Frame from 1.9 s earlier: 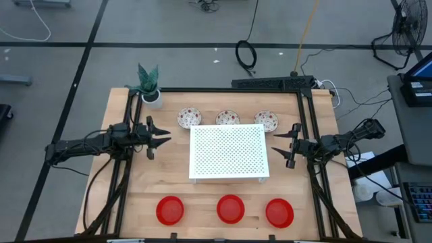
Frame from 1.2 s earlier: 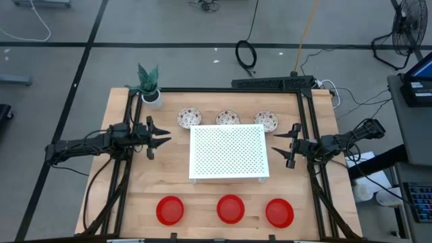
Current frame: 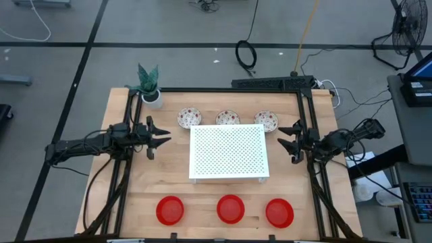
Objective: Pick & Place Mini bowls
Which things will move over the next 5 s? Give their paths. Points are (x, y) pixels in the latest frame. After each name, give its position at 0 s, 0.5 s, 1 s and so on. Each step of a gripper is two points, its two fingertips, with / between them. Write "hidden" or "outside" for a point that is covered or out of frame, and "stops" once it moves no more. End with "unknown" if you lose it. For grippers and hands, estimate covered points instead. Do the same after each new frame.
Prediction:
floral mini bowl: (266, 122) (266, 122) (266, 122) (266, 122) (266, 122) (266, 122) (266, 122) (266, 117) (259, 105) (248, 94) (231, 103)
robot's right gripper: (276, 140)/(277, 130) (286, 111)/(293, 106) (277, 105)/(285, 99) (280, 108)/(288, 105) (274, 119)/(282, 116) (273, 120)/(280, 118) (275, 119)/(277, 118) (274, 113)/(274, 113) (271, 93)/(272, 93) (253, 84)/(253, 84) (230, 95)/(230, 95)

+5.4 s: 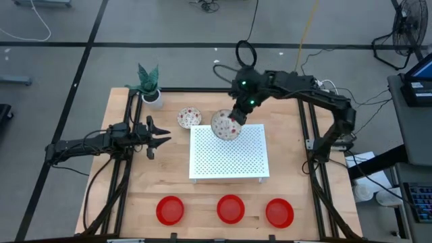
floral mini bowl: (226, 125) (228, 129) (229, 133) (233, 134) (238, 133) (243, 133) (247, 139) (251, 144) stops
robot's right gripper: (230, 117)/(230, 117) (233, 122)/(233, 122) (235, 125)/(235, 125) (235, 126)/(235, 125) (243, 131)/(243, 130) (249, 124)/(249, 123) (251, 135)/(251, 135) (256, 134)/(256, 133) (255, 134)/(257, 133) (254, 133)/(257, 128) (263, 111)/(267, 105)

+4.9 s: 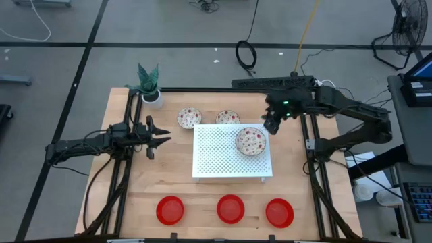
robot's left gripper: (171, 133)/(171, 138) (171, 133)/(171, 138) (167, 128)/(168, 133) stops
robot's right gripper: (262, 115)/(266, 109) (258, 113)/(261, 106) (267, 94)/(272, 89) (244, 82)/(248, 78) (231, 96)/(234, 92) (230, 106)/(231, 102) (233, 114)/(234, 109) (232, 115)/(234, 110) (234, 118)/(235, 114) stops

